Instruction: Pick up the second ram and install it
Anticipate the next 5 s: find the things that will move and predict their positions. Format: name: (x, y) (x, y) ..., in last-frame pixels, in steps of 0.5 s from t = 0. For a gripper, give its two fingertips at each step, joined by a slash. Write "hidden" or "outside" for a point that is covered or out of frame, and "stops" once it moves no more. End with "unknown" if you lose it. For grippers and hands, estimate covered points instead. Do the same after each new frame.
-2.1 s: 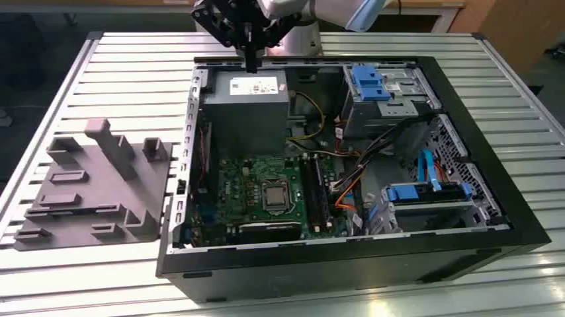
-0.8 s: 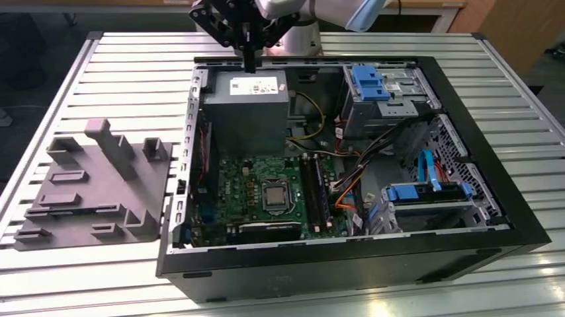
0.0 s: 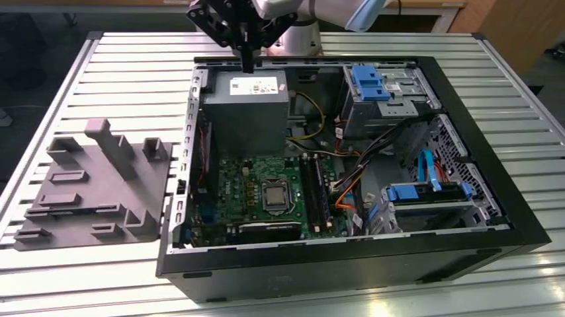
gripper: (250, 72)/(249, 72) (248, 72)/(248, 72) (247, 72)/(246, 72) (245, 72)/(245, 72) (244, 72)/(243, 72) (242, 72)/(242, 72) (241, 72)/(240, 72) (239, 72)/(238, 72) (237, 73)/(237, 73) (235, 73)/(234, 73) (232, 73)/(232, 73)

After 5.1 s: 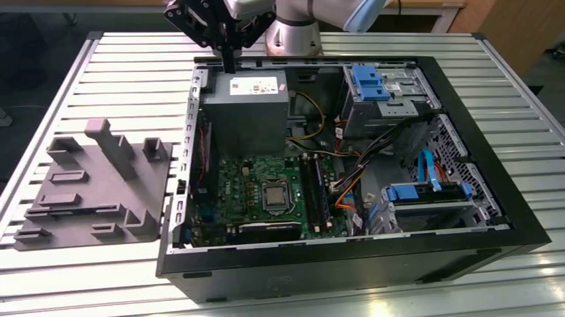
gripper: (232, 73)/(231, 73) (229, 73)/(228, 73) (226, 73)/(226, 73) (223, 73)/(222, 73) (220, 73)/(219, 73) (217, 73)/(217, 73) (215, 73)/(214, 73) (212, 73)/(212, 73) (209, 73)/(209, 73) (206, 73)/(206, 73) (204, 73)/(203, 73)

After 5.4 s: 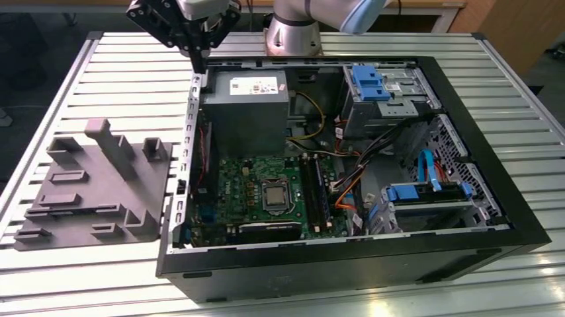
gripper: (202, 73)/(202, 73) (200, 73)/(199, 73) (198, 73)/(197, 73) (195, 73)/(195, 73) (193, 73)/(192, 73) (191, 73)/(190, 73) (189, 73)/(188, 73) (186, 73)/(186, 73) (184, 73)/(183, 73) (181, 73)/(180, 73) (178, 73)/(177, 73)

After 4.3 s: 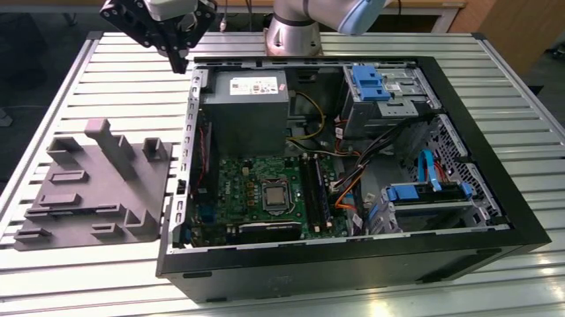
gripper: (182, 73)/(181, 73) (179, 73)/(178, 73) (176, 73)/(175, 73) (173, 73)/(173, 73) (171, 73)/(171, 73) (170, 73)/(169, 73) (167, 73)/(167, 73) (165, 73)/(164, 73) (161, 73)/(161, 73) (158, 73)/(158, 73) (155, 73)/(155, 73)

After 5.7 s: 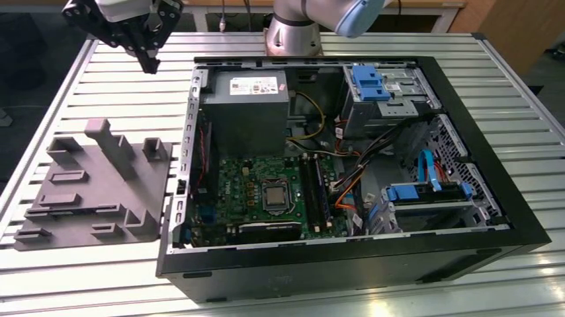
gripper: (153, 73)/(152, 73) (151, 73)/(150, 73) (149, 73)/(149, 73) (147, 73)/(147, 73) (145, 73)/(145, 73) (143, 73)/(142, 73) (141, 73)/(141, 73) (140, 73)/(140, 73) stops

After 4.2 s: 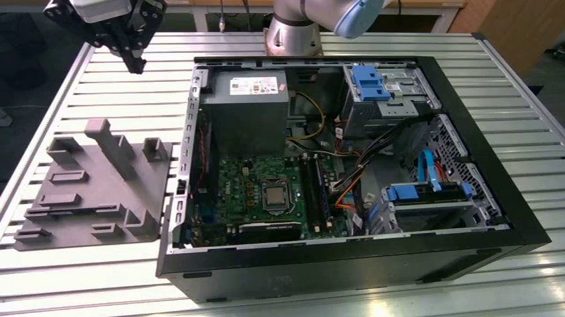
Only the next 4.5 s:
gripper: (139, 73)/(138, 73) (137, 73)/(137, 73) (135, 74)/(135, 74) (133, 74)/(133, 74) (130, 75)/(130, 75) (126, 75)/(126, 75) (122, 76)/(122, 76) (119, 76)/(118, 76) (116, 76)/(115, 76) (112, 76)/(112, 76)

